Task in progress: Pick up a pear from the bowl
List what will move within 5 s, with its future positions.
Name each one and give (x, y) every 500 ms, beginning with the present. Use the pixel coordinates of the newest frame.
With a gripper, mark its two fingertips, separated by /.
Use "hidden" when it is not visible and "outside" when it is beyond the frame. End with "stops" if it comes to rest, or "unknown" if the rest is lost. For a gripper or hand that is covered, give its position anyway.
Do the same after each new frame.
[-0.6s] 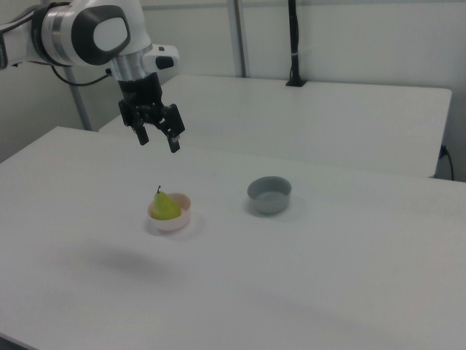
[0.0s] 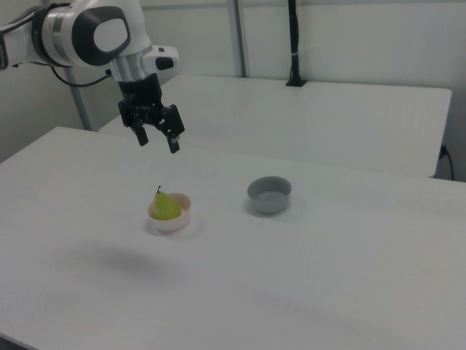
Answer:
green pear: (166, 207) (166, 207) (166, 207) (166, 207) (166, 207) (167, 207) (167, 207) (176, 202) (192, 193) (207, 184) (216, 194)
gripper: (175, 150)/(147, 143) (172, 157)/(142, 152) (168, 182)/(138, 177) (171, 196)/(142, 192) (178, 206)/(151, 204) (181, 209)/(156, 207) (180, 208)/(158, 207) (181, 203)/(158, 202) (174, 170)/(151, 169) (222, 184)/(198, 182) (244, 209)/(220, 206)

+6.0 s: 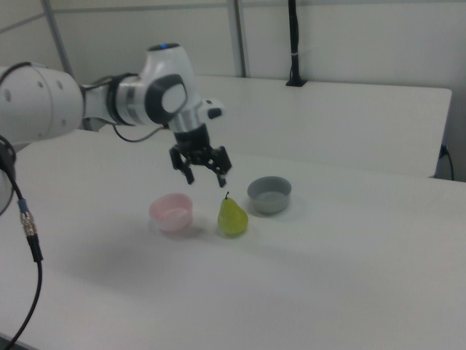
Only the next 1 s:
gripper: (225, 185)/(195, 183) (158, 145)/(130, 140) unknown

